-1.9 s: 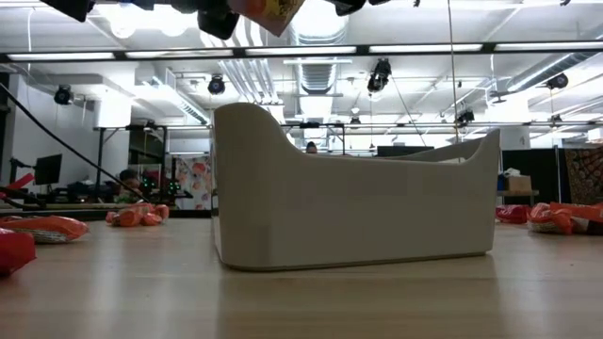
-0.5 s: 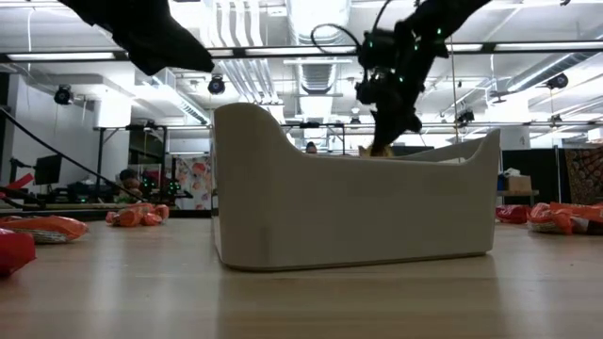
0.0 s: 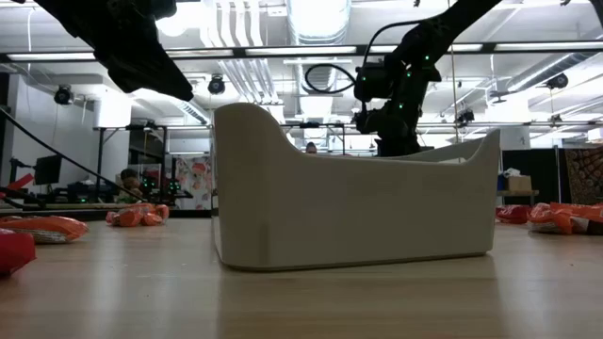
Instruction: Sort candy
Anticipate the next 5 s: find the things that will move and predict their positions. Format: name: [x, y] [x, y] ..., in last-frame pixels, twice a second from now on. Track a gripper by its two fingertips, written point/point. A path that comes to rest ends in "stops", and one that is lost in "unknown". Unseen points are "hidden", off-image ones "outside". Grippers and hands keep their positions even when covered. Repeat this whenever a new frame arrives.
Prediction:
orange candy packet: [126, 218] [126, 218] [126, 218] [126, 218] [126, 218] [126, 218] [123, 217] [152, 173] [225, 79] [267, 70] [273, 73]
robot's left gripper: [190, 96]/[189, 92] [190, 96]/[189, 92] [189, 96]/[189, 92] [178, 117]/[181, 113] [147, 188]/[159, 190] [125, 208]/[139, 218] [126, 219]/[130, 223] [141, 187]/[141, 187] [233, 55]/[233, 55] [270, 61]/[270, 61] [271, 65]/[271, 65]
robot's right gripper: [383, 179]/[384, 179] [378, 182]/[379, 182] [360, 157]/[363, 158] [353, 117]/[356, 121] [350, 89]/[350, 94] [350, 86]/[350, 92] [349, 84]/[350, 90] [356, 98]/[356, 103] [323, 94]/[322, 98] [299, 72]/[298, 75] [299, 77]/[299, 78]

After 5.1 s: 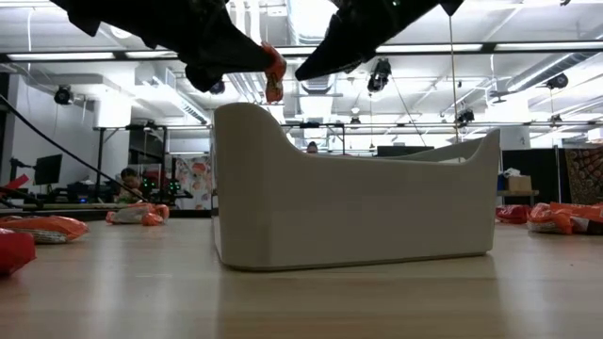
orange candy packet: [273, 73] [288, 67] [292, 70] [295, 104] [297, 124] hidden hidden hidden hidden hidden hidden
robot's left gripper: [271, 65]/[271, 65] [286, 58]/[286, 58] [296, 64]/[296, 64] [292, 77]/[294, 72] [273, 122]/[277, 116] [192, 162]/[197, 159] [110, 180]/[106, 169] [66, 165]/[56, 152] [130, 141]/[122, 133] [173, 128]/[170, 127] [203, 105]/[202, 100]
robot's right gripper: [299, 75]/[298, 76] [296, 78]/[298, 84] [296, 82]/[296, 84] [299, 87]/[299, 87] [335, 130]/[335, 130] [336, 130]/[337, 130] [343, 125]/[343, 125] [384, 103]/[384, 103] [521, 109]/[521, 109] outside outside

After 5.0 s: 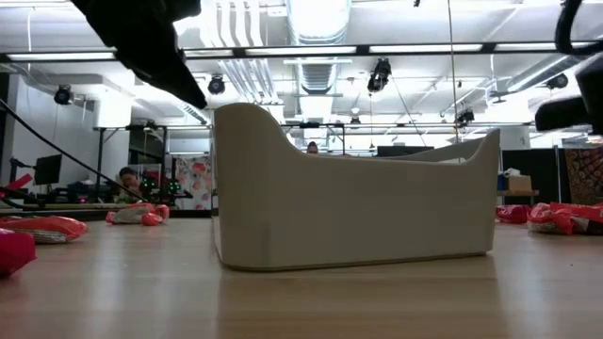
red candy packet: hidden hidden [496, 122] [359, 45] [318, 155] hidden hidden hidden hidden hidden hidden
yellow candy packet: hidden hidden hidden hidden hidden hidden hidden hidden [36, 79] [131, 59] [213, 63]
robot's left gripper: [203, 105]/[202, 100] [205, 103]/[204, 98] [204, 103]/[202, 99] [153, 121]/[146, 110] [43, 127]/[31, 107] outside outside outside [10, 124]/[10, 124] [184, 8]/[184, 8] [225, 63]/[225, 63]
robot's right gripper: outside outside [506, 144]/[503, 144] [358, 70]/[357, 71] [341, 62]/[336, 63] [338, 65]/[333, 66] [336, 62]/[331, 63] [336, 62]/[331, 64] [332, 69]/[328, 70] outside [274, 19]/[280, 26]

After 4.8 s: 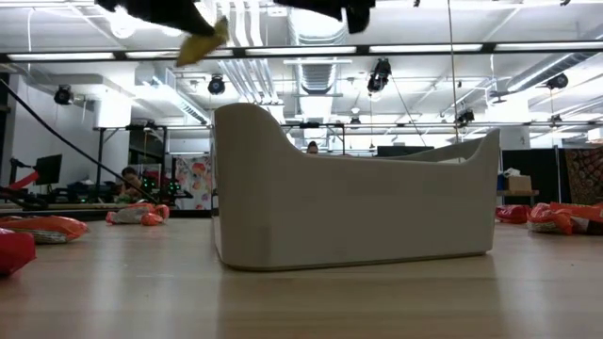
yellow candy packet: [203, 43] [229, 91] [249, 86] [262, 86] [296, 107] hidden hidden hidden hidden hidden hidden
robot's left gripper: [211, 33]/[211, 33] [237, 79]/[237, 79] [258, 67]/[258, 67] [263, 65]/[265, 65] [236, 61]/[242, 61] [219, 61]/[222, 59] [214, 73]/[216, 72] [198, 99]/[199, 99] [177, 174]/[179, 175] [159, 201]/[172, 205] [151, 217]/[166, 226]
robot's right gripper: outside/[276, 0] [266, 49]/[274, 59] [261, 67]/[271, 78] [266, 74]/[267, 74] [288, 90]/[289, 90] [367, 152]/[368, 152] [364, 161]/[370, 159] [342, 136]/[352, 136] [336, 114]/[345, 116] [327, 105]/[336, 108] [325, 103]/[334, 107]

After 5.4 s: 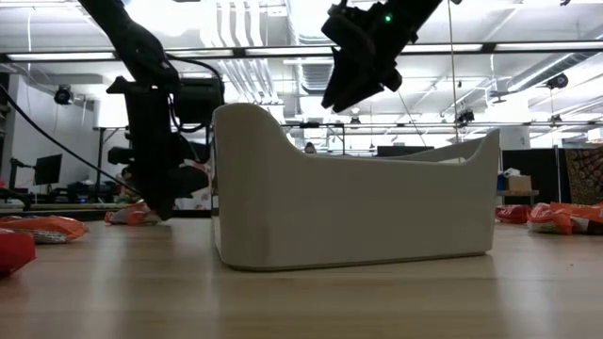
orange candy packet: [149, 216] [190, 164] [265, 115] [293, 137] hidden hidden hidden hidden hidden hidden hidden
robot's left gripper: [159, 216]/[163, 218] [194, 174]/[194, 174] [284, 84]/[284, 84] [310, 134]/[310, 134] [302, 146]/[306, 143] [271, 128]/[275, 123] [243, 89]/[242, 81] [240, 95]/[238, 87] [240, 95]/[238, 87] [243, 91]/[242, 83] [243, 91]/[242, 83]
robot's right gripper: [326, 105]/[335, 109] [334, 103]/[343, 108] [344, 98]/[350, 104] [352, 115]/[359, 119] [352, 114]/[358, 119] [372, 129]/[379, 133] [463, 147]/[469, 150] [588, 118]/[591, 132] outside outside outside

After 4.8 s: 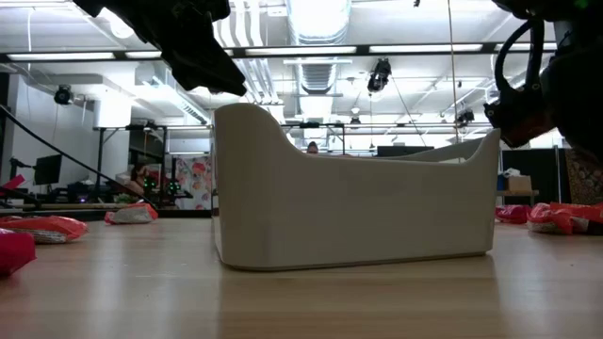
orange and white candy packet: [132, 215] [132, 215] [132, 215] [132, 215] [132, 215] [132, 215] [133, 213] [133, 211] [179, 182] [254, 135] hidden
robot's left gripper: [243, 91]/[242, 83] [244, 90]/[243, 81] [222, 109]/[220, 101] [193, 133]/[194, 130] [172, 145]/[176, 145] [146, 163]/[152, 165] [130, 196]/[136, 204] [132, 217]/[134, 223] [167, 184]/[167, 184] [264, 105]/[264, 105] [279, 148]/[280, 148]
robot's right gripper: outside [489, 100]/[489, 100] [361, 55]/[361, 55] [363, 92]/[362, 94] [367, 92]/[366, 94] [366, 71]/[365, 73] [365, 70]/[364, 72] [365, 71]/[364, 73] [367, 81]/[366, 83] [362, 87]/[362, 89] [360, 85]/[359, 86]

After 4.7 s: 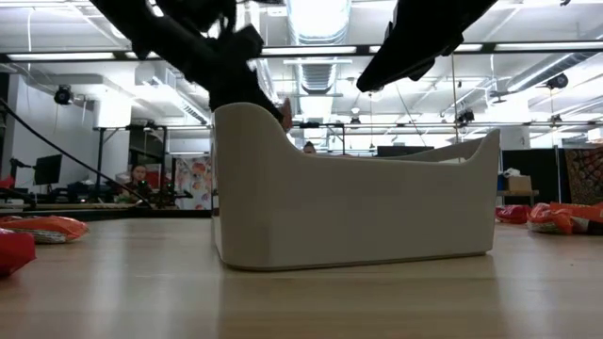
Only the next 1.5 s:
robot's left gripper: [279, 121]/[279, 121] [278, 148]/[279, 147] [274, 140]/[278, 135] [257, 90]/[257, 81]
robot's right gripper: [361, 86]/[360, 88] [359, 83]/[358, 85] [358, 84]/[357, 86] [407, 119]/[407, 121]

